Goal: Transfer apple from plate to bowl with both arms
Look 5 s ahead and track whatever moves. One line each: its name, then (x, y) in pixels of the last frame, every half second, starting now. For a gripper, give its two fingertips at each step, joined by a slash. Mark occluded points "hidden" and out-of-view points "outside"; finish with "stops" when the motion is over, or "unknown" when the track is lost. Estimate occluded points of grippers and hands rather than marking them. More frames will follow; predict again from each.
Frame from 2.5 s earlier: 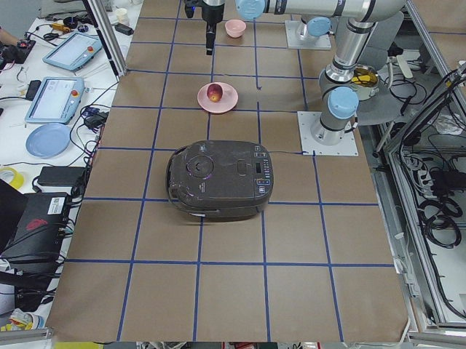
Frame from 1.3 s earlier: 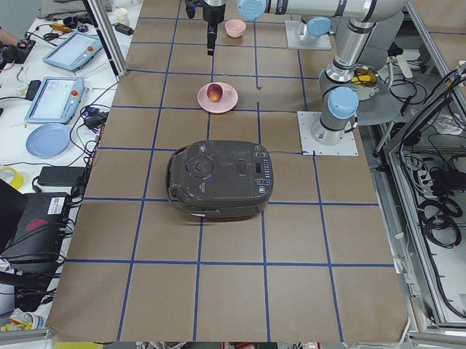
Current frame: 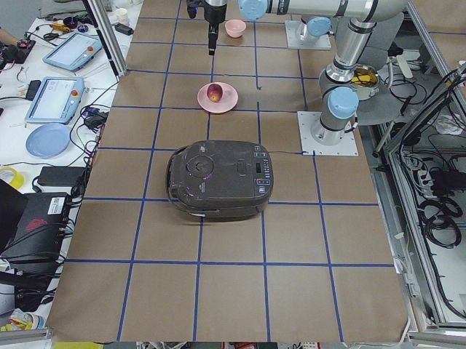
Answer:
red apple: (215, 92) (215, 92) (215, 92) (215, 92) (215, 92) (215, 92) (215, 92) (214, 92) (213, 90) (212, 85) (210, 81)
left gripper: (211, 55)/(212, 49) (211, 55)/(212, 49) (211, 56)/(212, 50) (211, 61)/(211, 54) (212, 74)/(213, 67) (214, 87)/(214, 79) (215, 98)/(215, 90) (214, 98)/(214, 90) (213, 95)/(213, 88) (212, 91)/(212, 83) (210, 86)/(211, 79)
right gripper: outside outside outside (231, 12)/(230, 8) (233, 17)/(233, 13) (236, 21)/(235, 17) (238, 25)/(237, 21) (236, 27)/(236, 24) (234, 34)/(233, 31) (233, 43)/(232, 39) (232, 51)/(232, 47)

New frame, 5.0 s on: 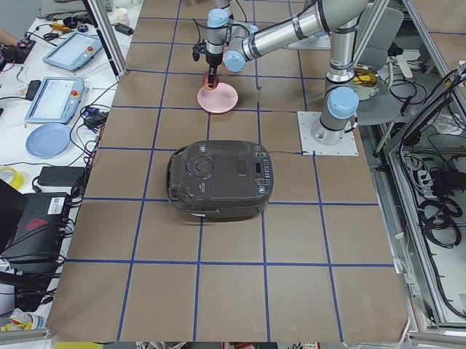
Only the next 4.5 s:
red apple: (210, 81) (217, 67) (224, 54) (228, 48) (229, 51) (231, 53) stops
left gripper: (210, 86)/(211, 79) (218, 72)/(218, 65) (226, 59)/(225, 52) (231, 53)/(230, 46) (233, 55)/(231, 48) (235, 56)/(233, 50) (231, 58)/(230, 51) (219, 59)/(219, 53) (213, 56)/(214, 50) (209, 52)/(210, 46)

